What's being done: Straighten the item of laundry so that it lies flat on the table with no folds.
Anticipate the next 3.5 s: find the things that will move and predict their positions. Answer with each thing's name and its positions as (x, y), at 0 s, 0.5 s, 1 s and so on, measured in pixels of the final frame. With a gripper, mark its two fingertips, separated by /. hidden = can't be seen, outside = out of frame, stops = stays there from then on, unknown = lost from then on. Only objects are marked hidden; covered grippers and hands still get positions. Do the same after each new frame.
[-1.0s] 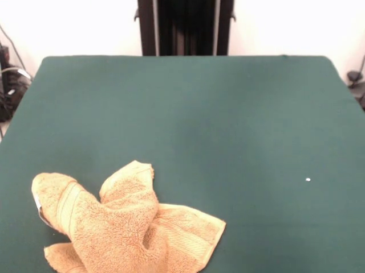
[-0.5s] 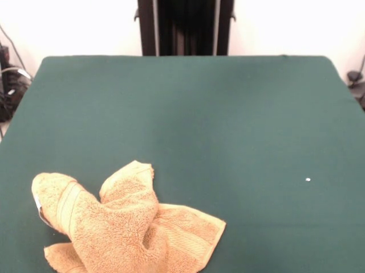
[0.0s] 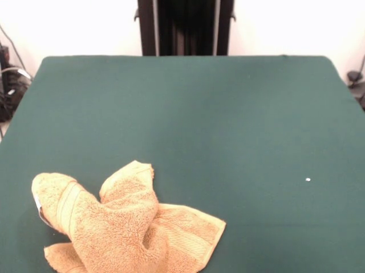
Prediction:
robot gripper: outside outside outside outside (363, 98)/(364, 85) (325, 146)/(364, 134) (308, 193)/(352, 181) (303, 206)/(343, 197)

